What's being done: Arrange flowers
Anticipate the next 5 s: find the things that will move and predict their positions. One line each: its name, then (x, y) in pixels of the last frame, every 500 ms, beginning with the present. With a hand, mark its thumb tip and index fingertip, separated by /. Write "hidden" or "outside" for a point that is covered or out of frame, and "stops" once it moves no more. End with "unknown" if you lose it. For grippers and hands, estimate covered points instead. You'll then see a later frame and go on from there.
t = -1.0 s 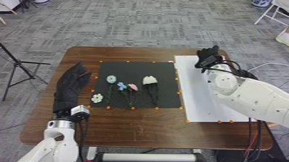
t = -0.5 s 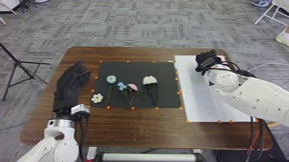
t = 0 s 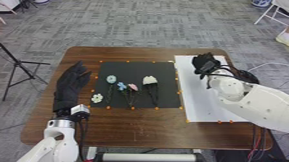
left hand: (91, 72)/(86, 68) (92, 71)/(88, 67) (93, 71)/(89, 67) (94, 71)/(90, 66) (95, 71)/(91, 66) (96, 71)/(92, 67) (97, 72)/(93, 67) (103, 75)/(100, 69) (107, 78)/(103, 70) (104, 77)/(101, 69) (103, 76)/(98, 69)
right hand: (196, 72)/(194, 62) (176, 72)/(173, 63) (168, 84)/(164, 74) (164, 89)/(159, 79) (162, 88)/(158, 78) (165, 82)/(161, 69) (168, 76)/(163, 60) (203, 67)/(203, 55) (214, 65)/(215, 56) (210, 76)/(211, 67) (211, 83)/(212, 74)

